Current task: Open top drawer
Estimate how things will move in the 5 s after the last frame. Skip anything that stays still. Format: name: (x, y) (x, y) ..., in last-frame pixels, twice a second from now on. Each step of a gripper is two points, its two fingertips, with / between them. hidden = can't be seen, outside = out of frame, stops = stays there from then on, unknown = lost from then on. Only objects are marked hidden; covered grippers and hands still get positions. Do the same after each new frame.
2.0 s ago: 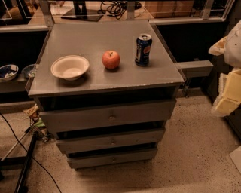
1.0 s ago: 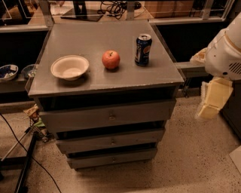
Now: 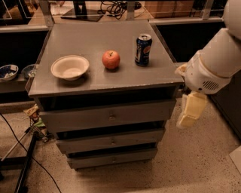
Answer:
robot gripper with yellow fingers: (175, 72)/(180, 126) (165, 80)/(169, 131) (155, 86)/(157, 134) (152, 90)/(153, 136) (148, 92)/(148, 137) (144, 94)/(143, 136) (143, 95)/(140, 136) (146, 96)/(141, 134) (146, 93)/(141, 129) (146, 94)/(141, 130) (144, 97)/(141, 133)

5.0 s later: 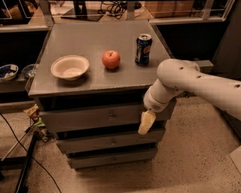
robot gripper with yellow fingers: (144, 97)/(141, 133) (145, 98)/(144, 136) (150, 102)/(151, 141) (152, 100)/(152, 141) (148, 98)/(147, 138) (145, 97)/(144, 136) (142, 97)/(141, 134) (139, 98)/(140, 134) (137, 100)/(140, 138) (138, 102)/(142, 141) (141, 105)/(146, 144)

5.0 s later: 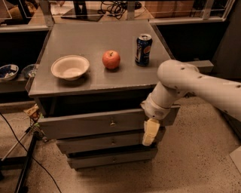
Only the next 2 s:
gray wooden drawer with knob: (109, 116) (110, 121) (110, 123) (110, 123) (110, 125)
robot gripper with yellow fingers: (141, 105)/(146, 144) (148, 112)/(153, 152) (150, 115)/(156, 155) (150, 118)/(157, 159) (152, 121)/(159, 161)

